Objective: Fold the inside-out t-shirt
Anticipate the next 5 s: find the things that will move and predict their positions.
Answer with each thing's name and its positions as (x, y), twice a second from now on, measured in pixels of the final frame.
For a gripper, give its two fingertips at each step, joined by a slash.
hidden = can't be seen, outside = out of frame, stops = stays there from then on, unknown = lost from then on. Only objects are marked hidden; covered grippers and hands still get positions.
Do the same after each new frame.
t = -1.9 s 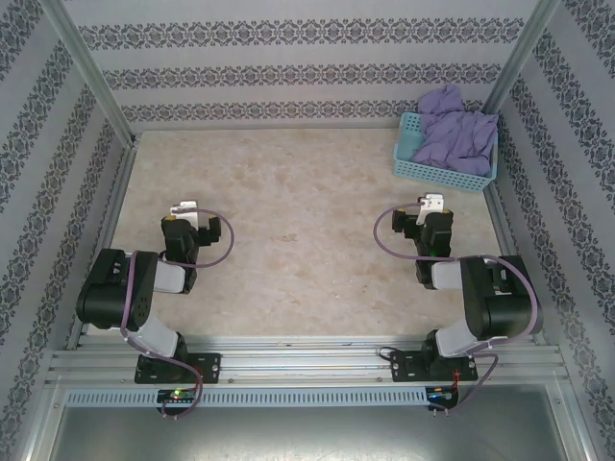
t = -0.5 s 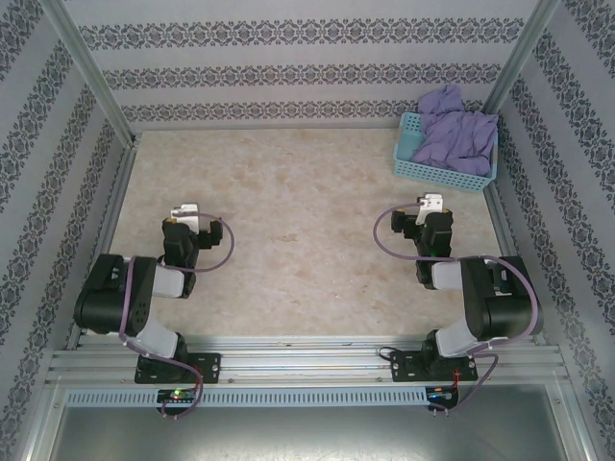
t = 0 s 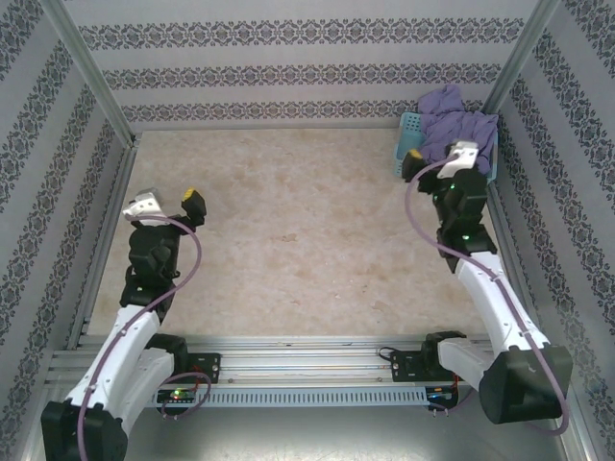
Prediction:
purple t-shirt: (455, 134) (455, 134) (455, 134) (455, 134) (454, 134) (440, 137) (430, 140) (428, 143) (430, 135) (392, 133) (322, 165)
light blue plastic basket: (446, 153) (446, 153) (446, 153) (446, 153) (446, 153) (438, 158) (431, 166) (433, 172) stops
robot's left gripper: (155, 200)/(190, 190) (180, 223)/(210, 209) (187, 223)/(215, 210) (188, 218)/(217, 205) (188, 213)/(216, 200) (182, 208)/(210, 195) (185, 212)/(213, 201) (187, 213)/(214, 204) (189, 214)/(216, 205) (189, 222)/(215, 212) (178, 241)/(207, 225)
robot's right gripper: (415, 152)/(452, 158) (432, 140)/(461, 156) (438, 131)/(463, 149) (432, 136)/(454, 155) (435, 152)/(441, 158) (435, 120)/(435, 120) (441, 114)/(441, 114) (440, 106)/(440, 106) (453, 94)/(453, 94) (415, 65)/(415, 65) (307, 151)/(309, 150)

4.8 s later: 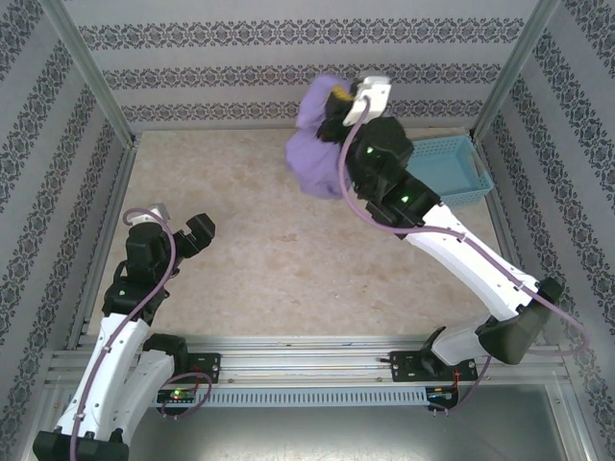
purple t-shirt: (327, 142) (314, 200) (302, 257) (296, 254) (291, 250) (290, 245) (310, 212) (329, 172) (317, 210) (313, 225) (309, 230)
robot's left gripper: (179, 235)/(207, 219) (198, 254)/(226, 239) (232, 267)/(259, 261) (250, 267)/(260, 265) (237, 223)/(237, 223) (190, 193)/(190, 193) (206, 155)/(206, 155) (212, 89)/(212, 89) (201, 239)/(218, 231) (214, 219)/(235, 208) (246, 221)/(265, 214)
robot's right gripper: (337, 89)/(338, 89) (331, 228)/(352, 223) (319, 271)/(344, 267) (317, 273)/(325, 271) (351, 236)/(352, 236) (395, 207)/(396, 207) (393, 197)/(394, 197) (397, 175)/(398, 175) (320, 288)/(336, 280) (345, 237)/(370, 236) (330, 271)/(354, 269)

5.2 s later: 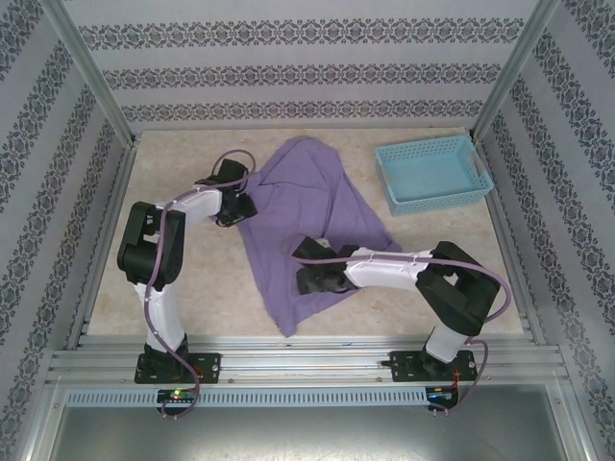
purple t-shirt: (307, 232) (301, 237) (295, 241) (288, 246) (283, 259) (284, 261) (287, 255) (291, 247) (293, 251) (294, 264) (298, 267)
robot's left gripper: (237, 218)/(250, 213) (220, 205)/(242, 196) (233, 191)/(252, 184) (245, 187)/(248, 186) (244, 188)/(244, 188) (234, 206)/(234, 206) (224, 207)/(224, 207) (185, 181)/(185, 181) (201, 273)/(201, 273) (195, 266)/(195, 266) (192, 261)/(192, 260)
robot's right gripper: (306, 283)/(329, 279) (308, 234)/(333, 233) (347, 216)/(371, 219) (327, 261)/(340, 260) (332, 228)/(356, 230) (346, 186)/(366, 191) (349, 185)/(349, 185) (366, 145)/(367, 145) (351, 296)/(365, 293) (367, 239)/(387, 243) (379, 250)/(379, 250)

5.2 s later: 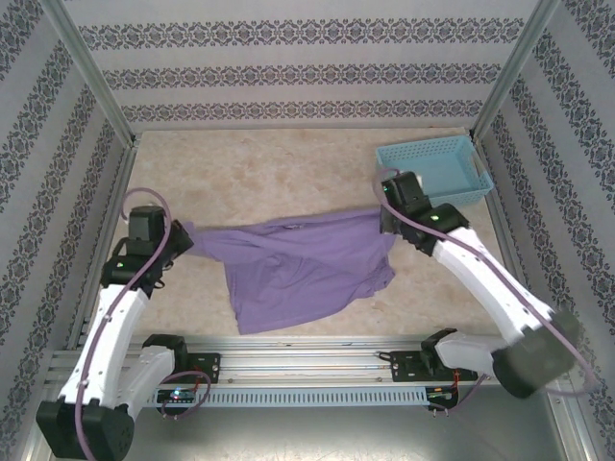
purple t-shirt: (300, 265) (288, 277) (287, 277) (286, 278) (284, 279) (288, 263) (292, 247) (293, 240) (288, 238) (281, 230) (281, 227)
robot's left gripper: (180, 235)/(180, 235) (176, 247)/(177, 247) (173, 288)/(192, 271) (174, 265)/(196, 252) (186, 254)/(203, 244) (191, 241)/(192, 241) (145, 178)/(145, 178) (85, 178)/(85, 178) (143, 143)/(143, 143) (152, 139)/(152, 139) (154, 140)/(175, 125)
robot's right gripper: (396, 215)/(397, 215) (406, 254)/(406, 254) (403, 277)/(403, 277) (401, 272)/(402, 272) (401, 271)/(402, 271) (401, 258)/(402, 258) (434, 207)/(435, 207) (473, 169)/(473, 169) (384, 135)/(385, 135) (355, 121)/(356, 121) (348, 131)/(371, 129)

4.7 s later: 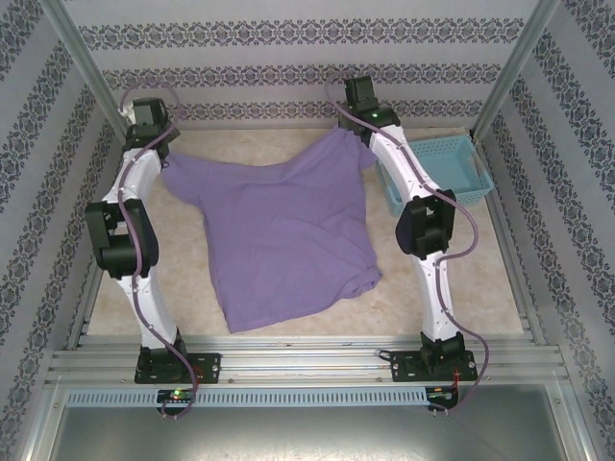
robot's left gripper: (150, 134)/(160, 126) (171, 162)/(192, 147) (210, 229)/(232, 216) (220, 227)/(237, 219) (212, 218)/(235, 210) (218, 274)/(243, 270) (233, 274)/(259, 273) (244, 274)/(270, 275) (245, 275)/(272, 276) (255, 278)/(281, 283) (284, 275)/(313, 292)
robot's right gripper: (349, 114)/(364, 114) (346, 160)/(370, 158) (348, 236)/(371, 236) (345, 274)/(361, 274) (349, 263)/(369, 262) (346, 286)/(363, 282) (355, 284)/(355, 284) (342, 283)/(354, 280) (343, 286)/(346, 285) (345, 277)/(345, 277) (343, 263)/(344, 262)

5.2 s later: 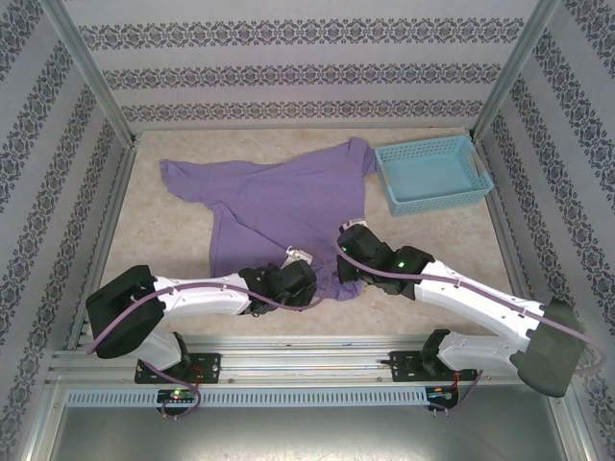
purple t-shirt: (280, 221) (280, 219) (282, 215) (283, 213) (283, 213) (282, 211) (278, 202) (277, 200) (275, 201) (270, 214) (269, 238)
robot's left gripper: (281, 275)/(307, 290) (287, 258)/(288, 259) (287, 223)/(287, 223) (288, 207)/(288, 207) (283, 208)/(283, 208) (276, 209)/(276, 209) (279, 182)/(280, 182) (282, 163)/(283, 164) (277, 157)/(277, 157) (236, 137)/(236, 137) (200, 185)/(200, 185)
robot's right gripper: (345, 259)/(345, 259) (351, 241)/(352, 241) (332, 251)/(353, 246) (287, 295)/(303, 278) (269, 284)/(284, 262) (284, 244)/(304, 224) (275, 217)/(296, 201) (277, 200)/(303, 189) (281, 205)/(303, 201) (291, 220)/(291, 219) (291, 242)/(291, 241)

